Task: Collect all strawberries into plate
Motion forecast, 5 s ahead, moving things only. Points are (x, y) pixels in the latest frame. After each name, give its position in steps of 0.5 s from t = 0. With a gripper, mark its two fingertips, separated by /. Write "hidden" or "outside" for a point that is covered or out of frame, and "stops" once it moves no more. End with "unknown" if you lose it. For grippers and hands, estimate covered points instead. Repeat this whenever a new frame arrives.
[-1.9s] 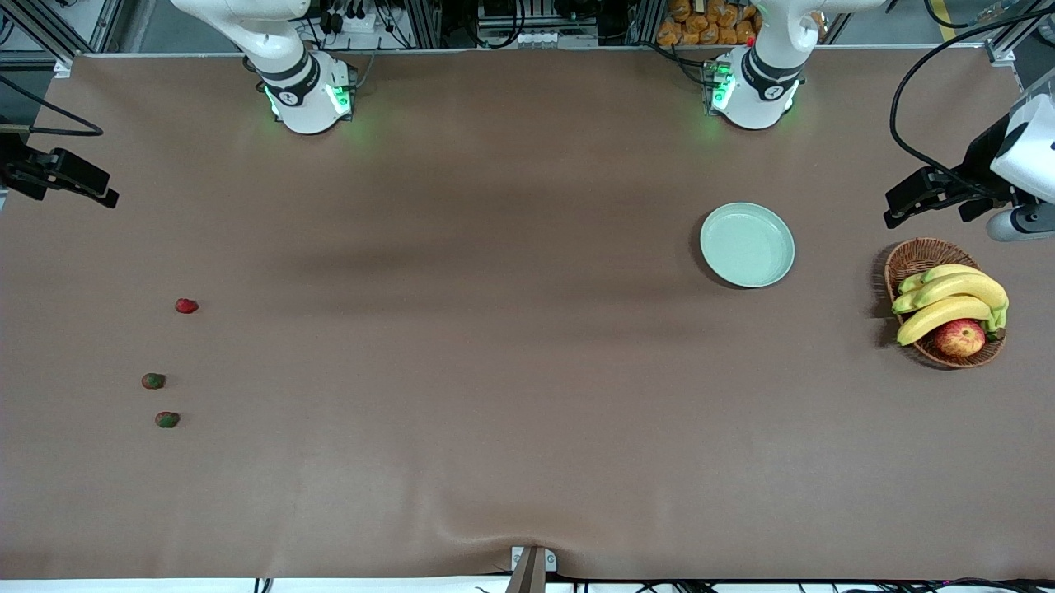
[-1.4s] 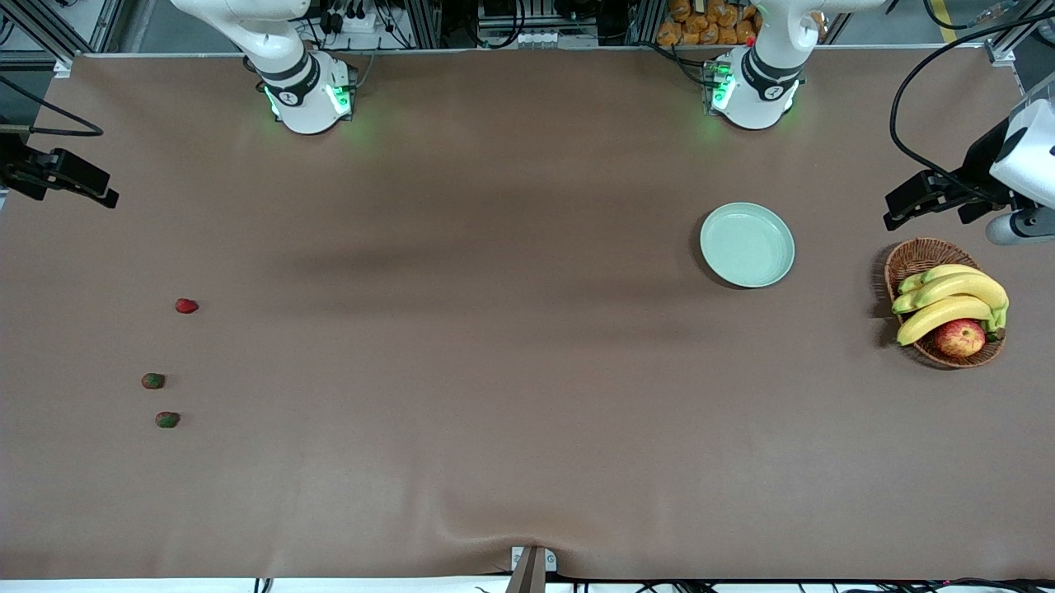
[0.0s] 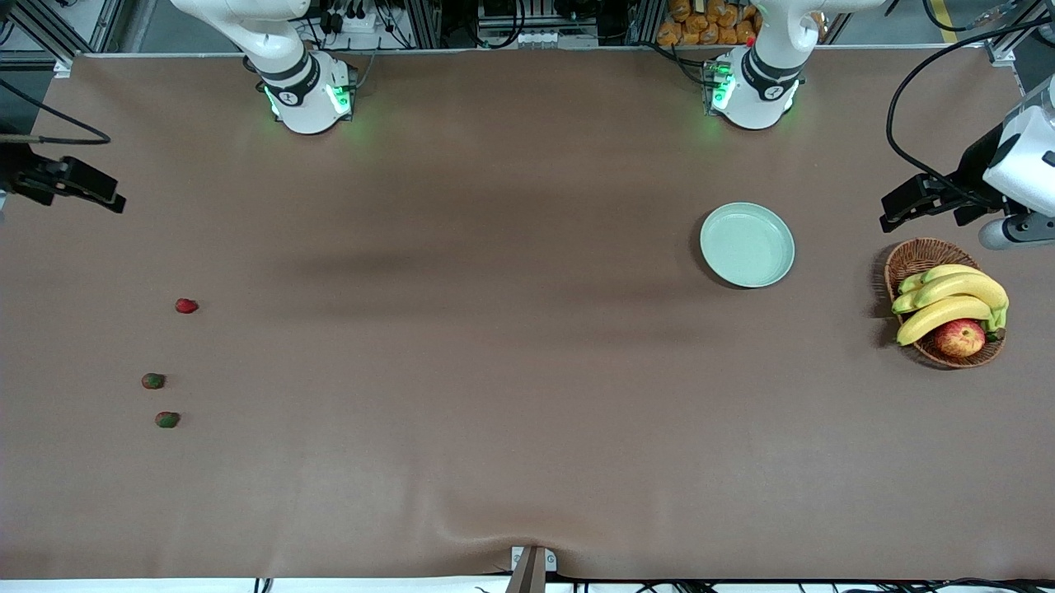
robot's right gripper: (58, 201)/(123, 207) (123, 252)/(184, 255) (111, 278)/(174, 282) (97, 292)/(159, 297) (64, 294)/(120, 306) (98, 307)/(145, 318) (130, 302)/(171, 308) (156, 306)/(195, 311) (161, 303)/(199, 308) stops

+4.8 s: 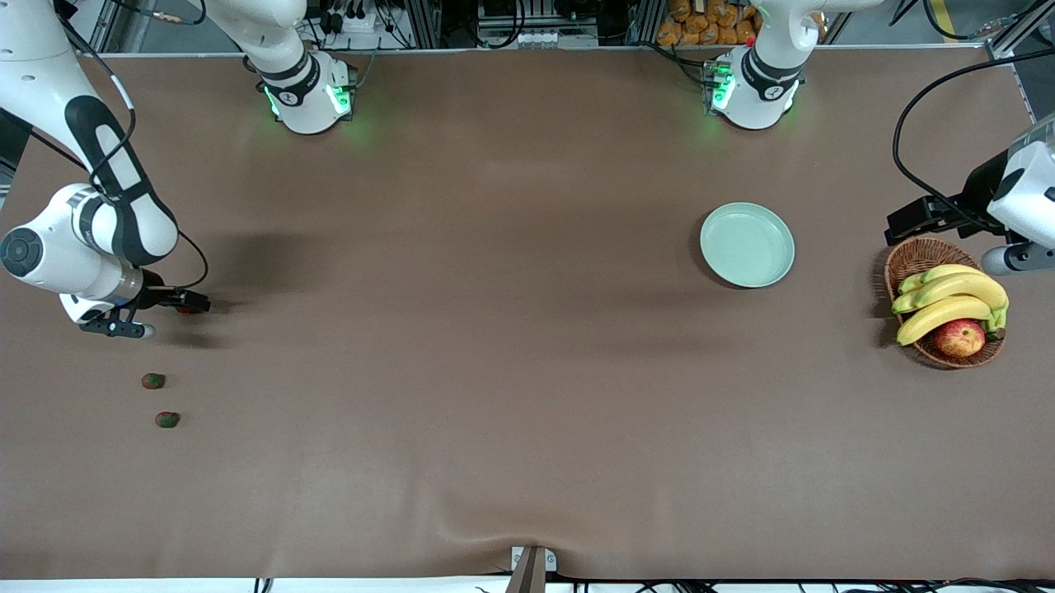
red strawberry: (186, 306) (186, 306) (186, 306) (190, 310) (240, 326) (332, 332) (423, 328) (501, 320) (554, 315) stops
robot's left gripper: (890, 240)/(956, 232) (889, 242)/(955, 233) (885, 241)/(951, 234) (886, 241)/(952, 234) (886, 241)/(951, 234) (886, 241)/(952, 234) (886, 241)/(952, 234) (886, 241)/(952, 234) (883, 241)/(949, 234) (882, 242)/(947, 234) (856, 258)/(919, 253)
robot's right gripper: (167, 301)/(205, 306) (169, 301)/(205, 306) (181, 302)/(196, 304) (184, 308)/(200, 309) (225, 333)/(243, 329) (325, 332)/(343, 328) (424, 328)/(441, 326) (501, 319)/(518, 320) (545, 310)/(561, 312) (510, 326)/(551, 334) (372, 360)/(417, 370)

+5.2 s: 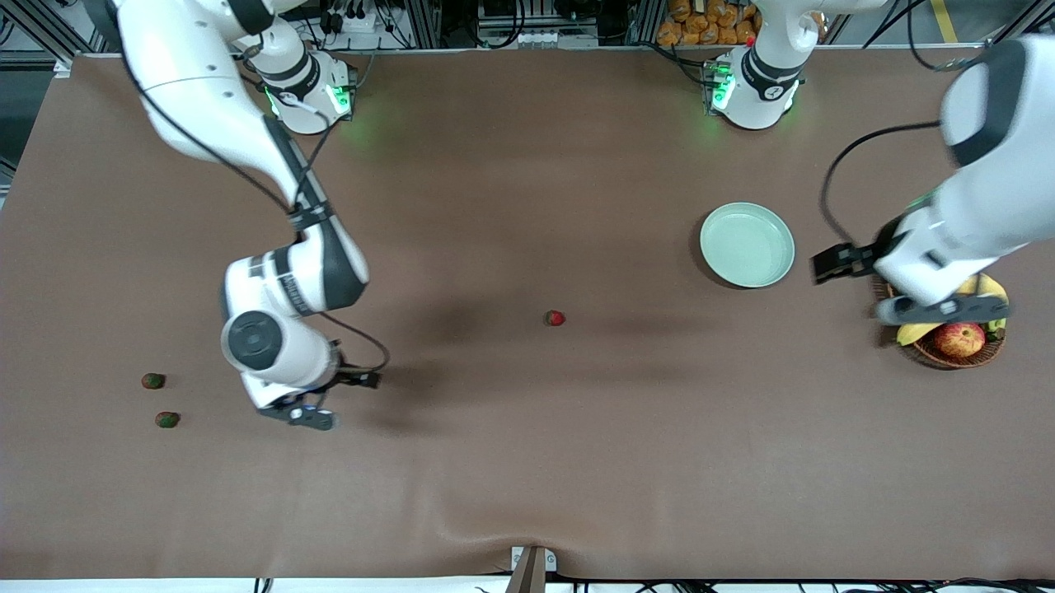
robot's left gripper: (821, 278)/(883, 276) (712, 305)/(769, 302) (633, 338)/(685, 338) (578, 341)/(625, 343) (540, 336)/(584, 339) (531, 325)/(573, 327) (534, 321)/(567, 322) (540, 320)/(563, 321) (547, 320)/(561, 321) (583, 318)/(599, 318) (674, 322)/(691, 318)
robot's right gripper: (324, 370)/(369, 381) (211, 387)/(258, 389) (134, 390)/(182, 382) (115, 385)/(161, 377) (119, 384)/(163, 377) (126, 383)/(168, 379) (124, 386)/(166, 383) (142, 386)/(161, 384) (143, 386)/(160, 385) (139, 383)/(156, 381) (128, 374)/(146, 370)

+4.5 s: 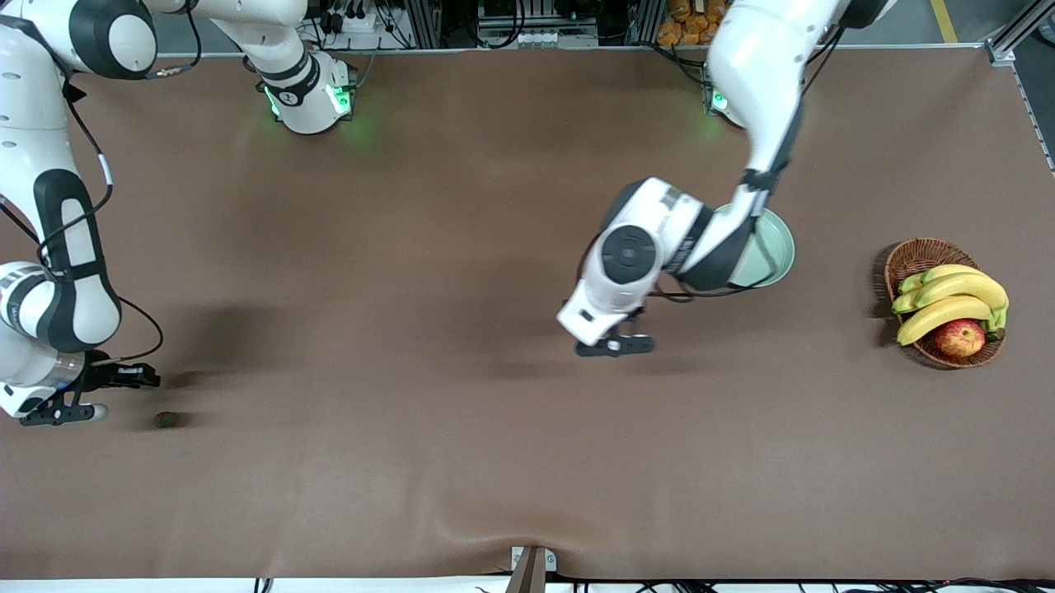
strawberry with green top: (148, 379) (150, 365) (195, 352) (305, 341) (419, 330) (484, 323) (527, 318) (544, 313) stops
robot's left gripper: (591, 319)/(607, 318) (681, 319)/(698, 316) (741, 302)/(757, 299) (736, 283)/(751, 280) (750, 273)/(764, 270) (738, 269)/(776, 262) (746, 286)/(790, 281) (774, 312)/(822, 305) (775, 335)/(824, 329) (764, 351)/(814, 347) (709, 356)/(758, 353)
robot's right gripper: (138, 382)/(155, 381) (129, 372)/(146, 368) (184, 355)/(201, 350) (301, 345)/(319, 341) (415, 330)/(433, 329) (474, 323)/(492, 326) (513, 317)/(530, 322) (534, 314)/(550, 319) (538, 313)/(554, 317) (505, 325)/(543, 338) (412, 348)/(458, 357)

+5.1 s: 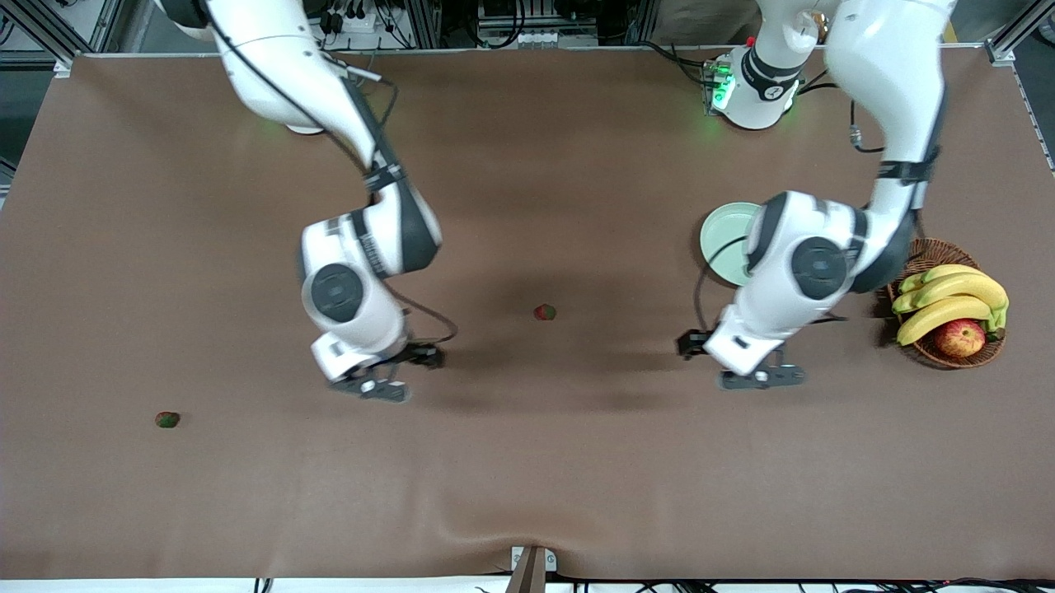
robot's left gripper: (691, 356)/(739, 353) (608, 349)/(655, 346) (550, 346)/(595, 345) (521, 335)/(564, 334) (529, 326)/(565, 324) (533, 321)/(566, 319) (536, 311)/(558, 310) (540, 312)/(555, 311) (573, 310)/(588, 309) (662, 309)/(678, 306) (713, 287)/(729, 285)
robot's right gripper: (387, 355)/(433, 363) (284, 384)/(333, 389) (166, 411)/(218, 413) (162, 431)/(215, 430) (127, 420)/(176, 425) (136, 411)/(181, 418) (139, 413)/(183, 420) (143, 415)/(187, 421) (144, 416)/(179, 421) (150, 418)/(175, 421) (155, 423)/(171, 426)

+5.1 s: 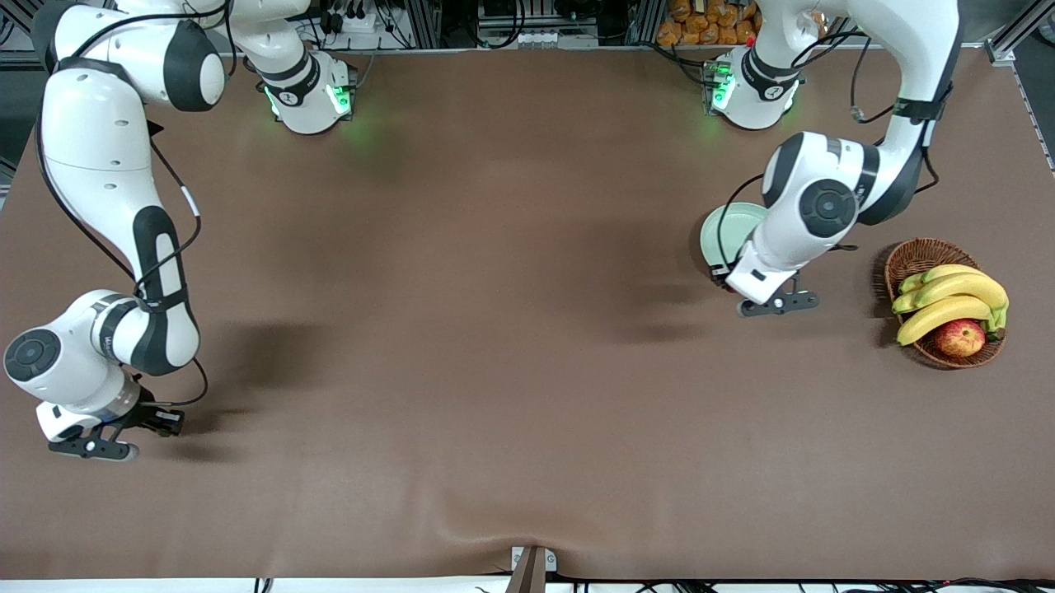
strawberry with green top: (170, 427) (260, 415) (350, 404) (410, 390) (462, 375) (508, 362) hidden (501, 367) stops
robot's left gripper: (723, 285)/(739, 283) (727, 273)/(742, 271) (724, 267)/(750, 263) (724, 273)/(766, 265) (751, 291)/(797, 285) (758, 304)/(805, 300) (757, 322)/(806, 321) (711, 340)/(760, 342) (645, 363)/(695, 367) (586, 368)/(635, 376) (533, 365)/(579, 378)
robot's right gripper: (158, 427)/(174, 429) (232, 426)/(248, 429) (337, 401)/(352, 408) (428, 370)/(442, 378) (484, 361)/(496, 369) (510, 362)/(522, 370) (494, 364)/(526, 383) (383, 388)/(422, 402) (293, 392)/(340, 399) (164, 361)/(218, 362) (119, 323)/(179, 321)

